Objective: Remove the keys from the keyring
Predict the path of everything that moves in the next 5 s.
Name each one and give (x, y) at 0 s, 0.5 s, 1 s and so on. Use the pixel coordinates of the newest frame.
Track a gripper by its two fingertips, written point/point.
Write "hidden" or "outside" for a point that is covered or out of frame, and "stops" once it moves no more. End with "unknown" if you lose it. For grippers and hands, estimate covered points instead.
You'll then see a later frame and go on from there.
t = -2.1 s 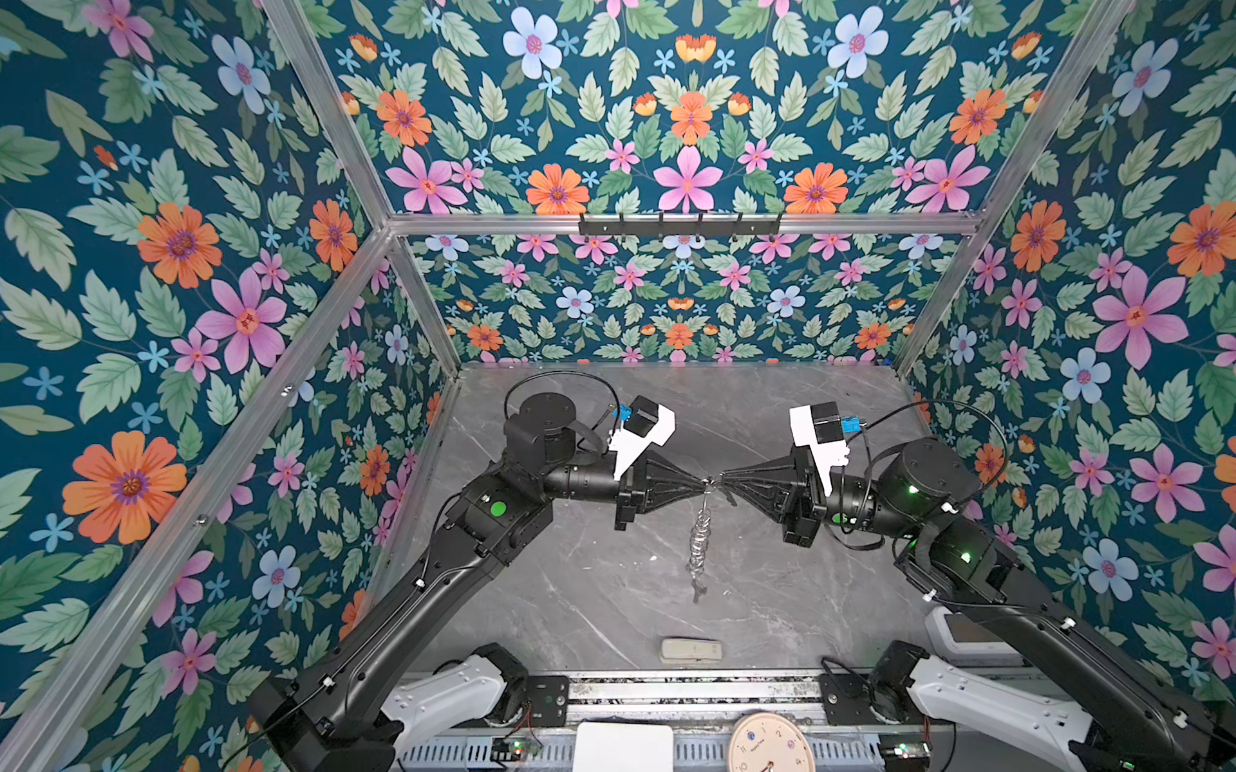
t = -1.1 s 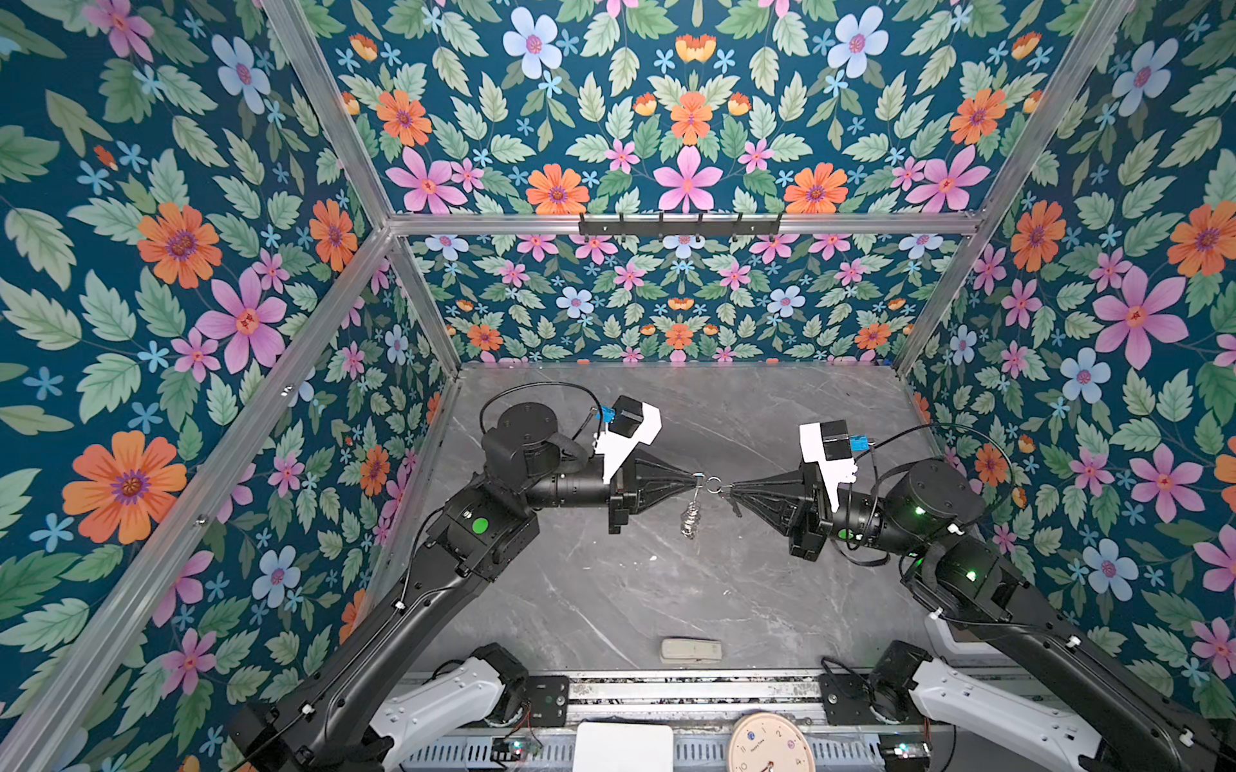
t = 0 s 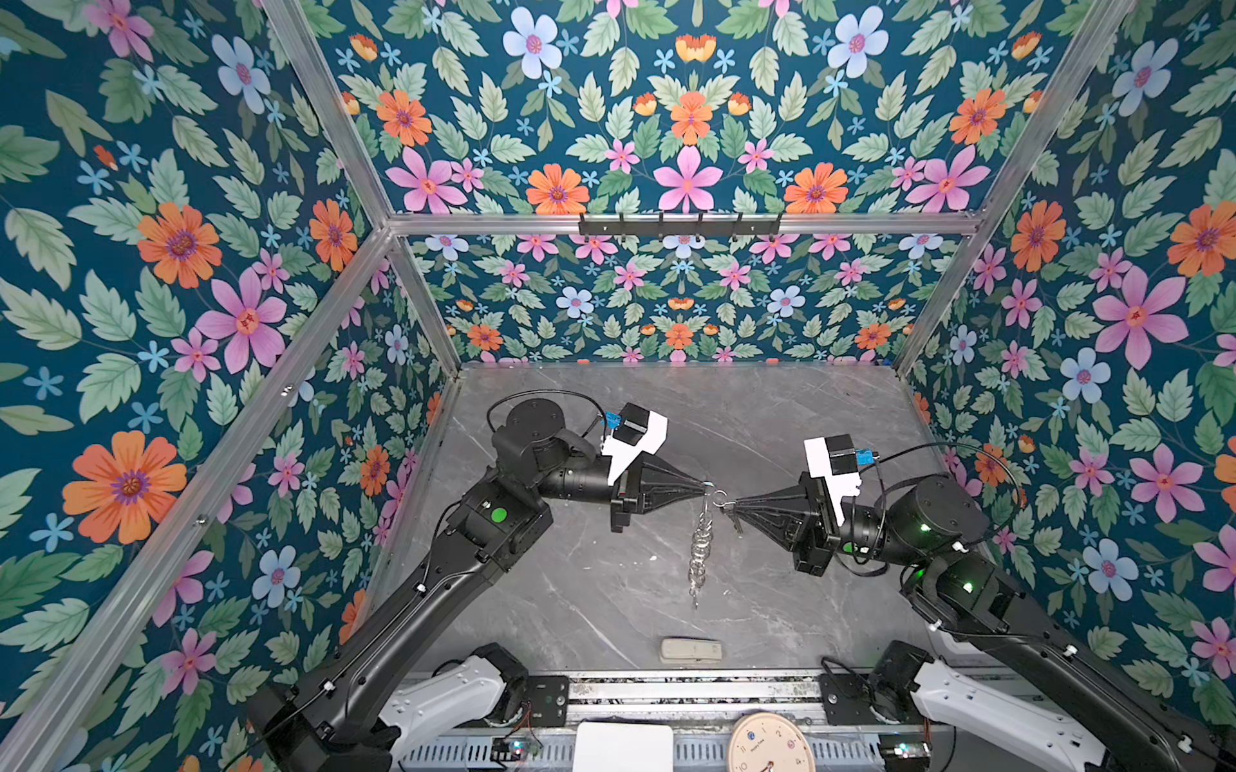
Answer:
metal plate keyring with small rings: (701, 537) (703, 521) (698, 535) (696, 525) (694, 520) (695, 510) (688, 508) (684, 520) (685, 530) (687, 536) (689, 542)
small silver key: (734, 521) (730, 527) (724, 528) (724, 524) (724, 518) (732, 514) (711, 489) (700, 490) (697, 499) (697, 507) (697, 515)
small silver key: (695, 596) (697, 552) (690, 592) (686, 567) (683, 567) (689, 544) (677, 551) (678, 577) (680, 590) stops
robot's right gripper: (735, 507)/(735, 507) (731, 515)/(731, 514) (724, 517)/(724, 517) (725, 514)/(725, 513) (727, 508)/(727, 508) (733, 504)/(733, 503) (732, 493)/(732, 492) (721, 503)/(724, 486) (724, 519)/(726, 498) (713, 518)/(712, 495) (702, 521)/(699, 498)

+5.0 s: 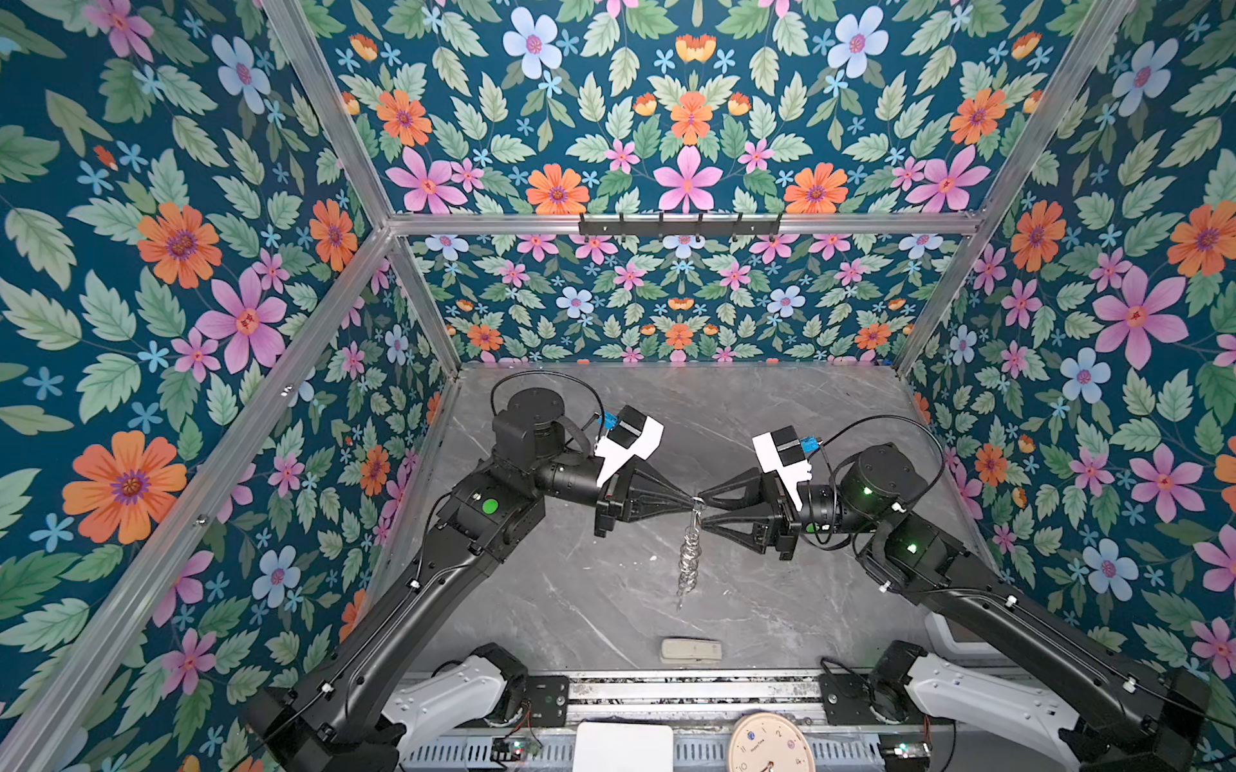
metal plate keyring with small rings: (689, 542) (694, 534) (694, 535) (693, 539) (691, 542) (686, 531) (693, 513) (695, 527) (682, 535) (683, 530) (683, 525)
small silver key: (680, 596) (691, 571) (695, 579) (698, 595) (701, 612) (698, 574) (699, 538) (682, 577) (674, 604) (663, 590) (667, 576)
robot's right gripper: (702, 521)/(699, 498) (707, 526)/(703, 498) (702, 529)/(699, 502) (700, 516)/(699, 507) (705, 512)/(705, 511) (712, 515)/(712, 514) (719, 512)/(719, 511) (724, 506)/(724, 505) (725, 494)/(725, 493) (721, 482)/(721, 482) (700, 475)/(700, 475)

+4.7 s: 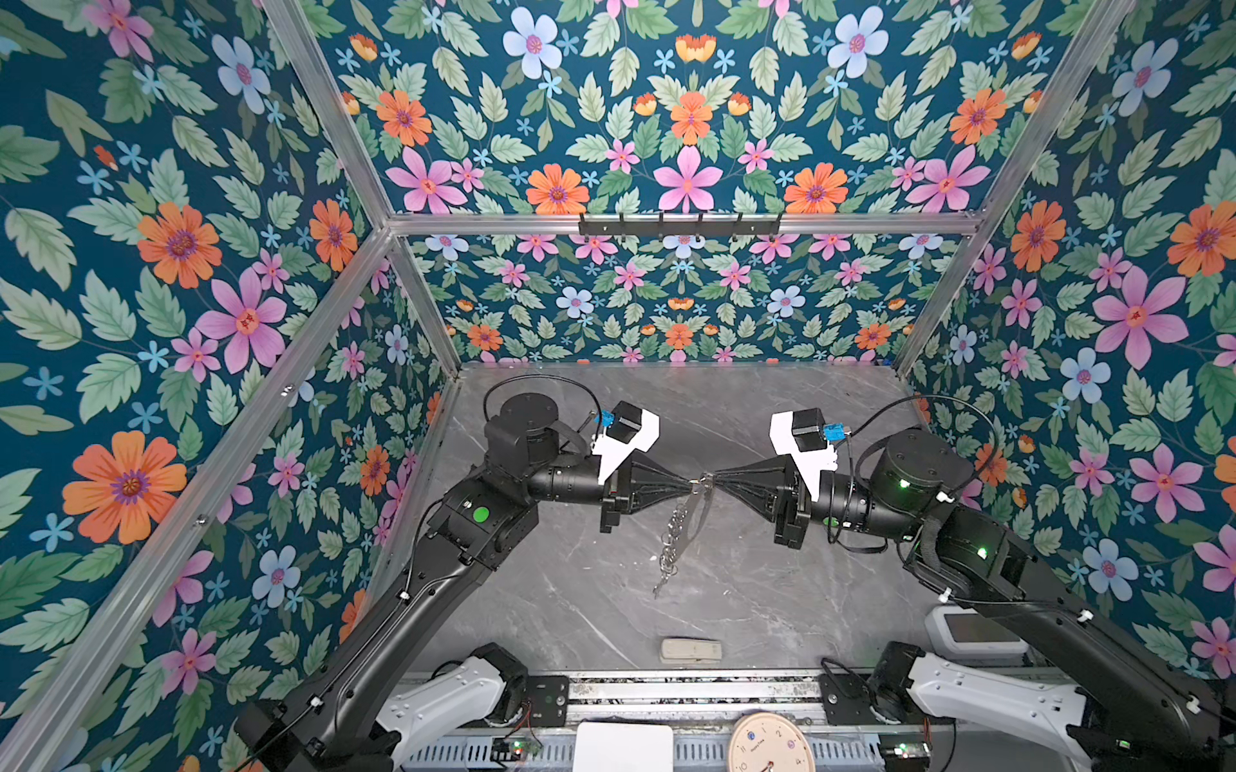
small silver key: (699, 496) (688, 493) (676, 491) (671, 492) (667, 495) (666, 500) (666, 512) (663, 520) stops
small silver key: (659, 585) (673, 571) (687, 557) (680, 562) (673, 564) (678, 555) (675, 570) (662, 584) (666, 574) (681, 573) (691, 577)
robot's left gripper: (691, 488)/(691, 488) (689, 480)/(689, 480) (682, 483)/(682, 483) (678, 479)/(678, 479) (675, 480)/(675, 480) (673, 488)/(673, 488) (672, 488)/(672, 488) (666, 498)/(666, 498) stops
robot's right gripper: (715, 477)/(715, 476) (693, 472)/(693, 472) (674, 476)/(675, 475) (667, 474)/(667, 474) (662, 479)/(663, 478) (648, 489)/(649, 484) (672, 505)/(678, 480) (697, 503)/(702, 476) (681, 508)/(682, 489) (677, 500)/(677, 491) (676, 494)/(676, 494)

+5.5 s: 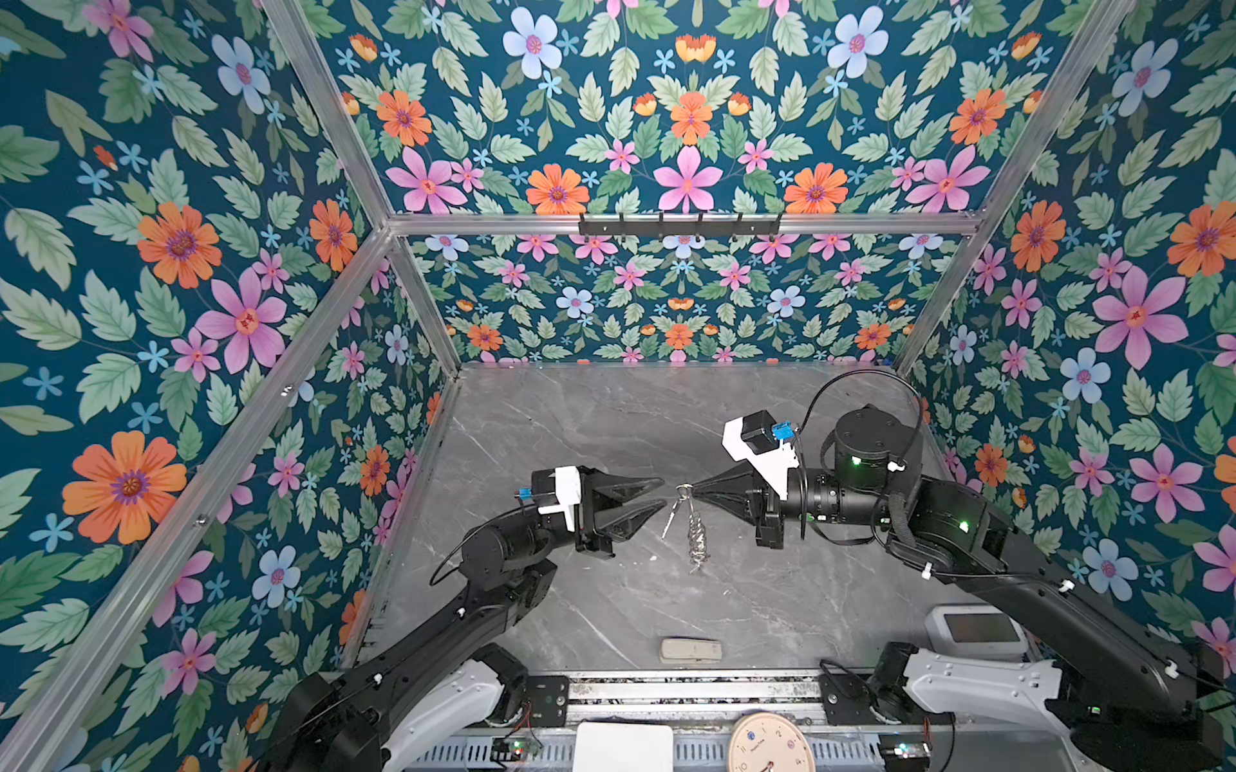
small silver key: (668, 521) (671, 516) (678, 511) (685, 507) (689, 501) (687, 492) (686, 492) (686, 494) (684, 497) (670, 505) (636, 539)
small silver key: (697, 565) (699, 576) (701, 572) (701, 562) (693, 558) (694, 560) (697, 559) (694, 551) (704, 540) (706, 547) (703, 554)
robot's left gripper: (659, 480)/(662, 497) (674, 466)/(677, 488) (679, 458)/(682, 475) (688, 467)/(690, 478) (684, 476)/(687, 487) (686, 487)/(686, 490) (682, 490)/(682, 490) (684, 492)/(684, 492) (686, 492)/(686, 492) (675, 484)/(675, 484) (642, 525)/(642, 525)
robot's right gripper: (693, 491)/(694, 491) (700, 490)/(701, 489) (700, 487)/(700, 486) (700, 488)/(700, 487) (702, 486)/(702, 485) (702, 485)/(702, 484) (701, 485)/(701, 484) (700, 479)/(700, 478) (700, 470)/(700, 469) (716, 478)/(716, 477) (721, 500)/(721, 500)

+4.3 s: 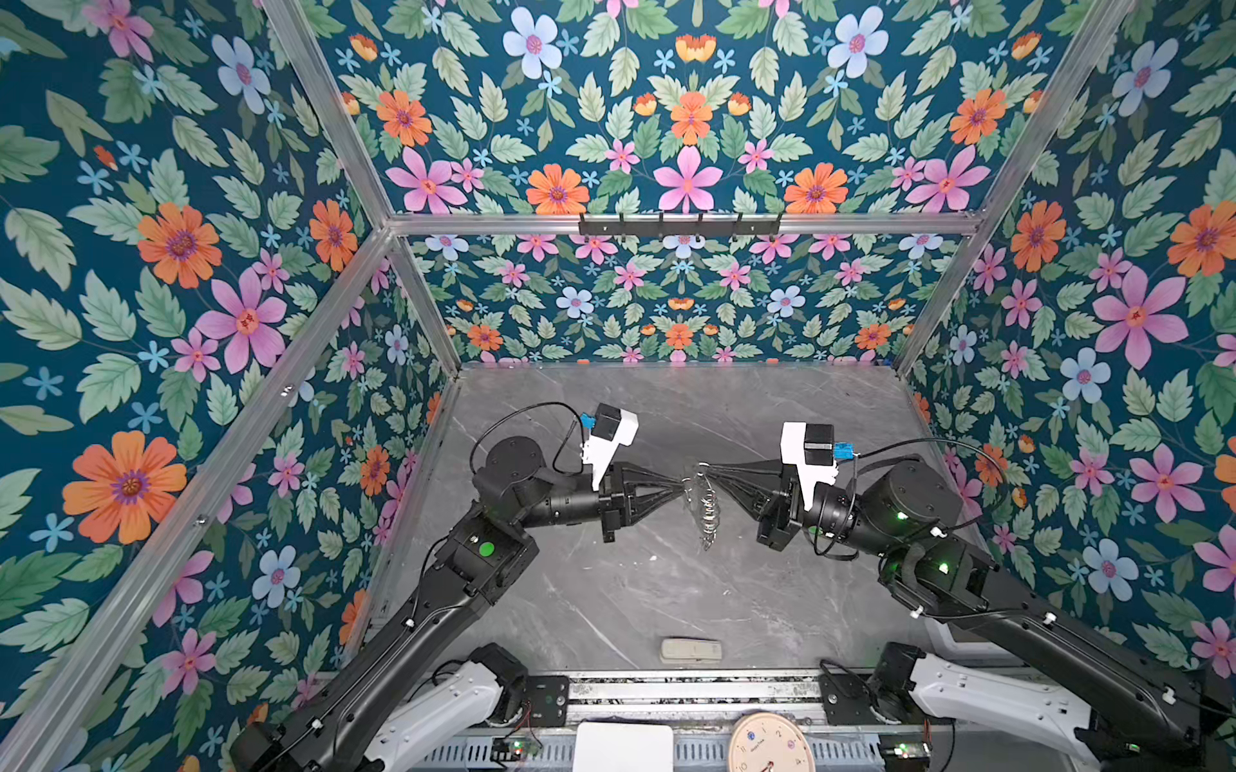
metal plate keyring with small rings: (701, 506) (706, 516) (709, 527) (708, 535) (701, 527) (689, 511) (677, 495) (671, 484) (673, 481) (675, 474) (674, 467)
small silver key: (682, 494) (648, 528) (628, 550) (626, 554) (626, 554) hidden hidden hidden hidden (626, 554) (626, 554)
small silver key: (707, 544) (704, 552) (708, 564) (710, 575) (698, 574) (682, 567) (667, 560) (660, 551) (664, 541) (671, 531) (673, 528)
robot's left gripper: (683, 486)/(683, 486) (651, 514)/(651, 514) (632, 534)/(632, 534) (624, 522)/(636, 521) (634, 487)/(654, 494) (677, 502)/(696, 531) (682, 474)/(712, 501) (687, 474)/(699, 484) (692, 480)/(693, 481) (684, 474)/(686, 475) (685, 466)/(686, 467)
robot's right gripper: (708, 470)/(709, 469) (722, 493)/(722, 493) (717, 505)/(718, 505) (719, 514)/(719, 513) (716, 514)/(716, 513) (709, 460)/(710, 459) (689, 455)/(690, 454) (685, 454)/(685, 454) (682, 452)/(682, 452) (712, 470)/(730, 456) (698, 515)/(706, 500)

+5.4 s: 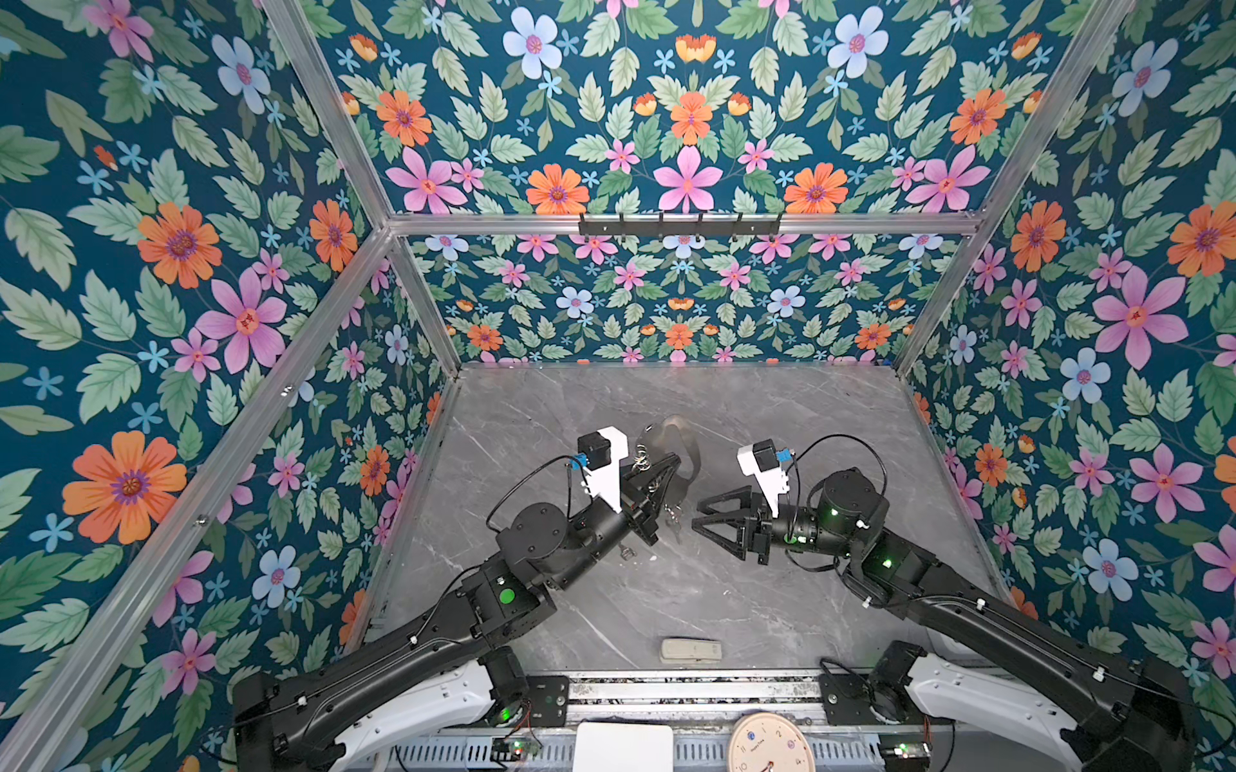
robot's right gripper: (693, 523)/(698, 507) (681, 513)/(686, 499) (678, 509)/(680, 503) (676, 515)/(681, 501) (673, 508)/(674, 505) (675, 507)/(675, 506) (685, 509)/(685, 509) (683, 505)/(684, 505) (679, 521)/(686, 502) (681, 507)/(686, 497) (686, 499)/(688, 495)

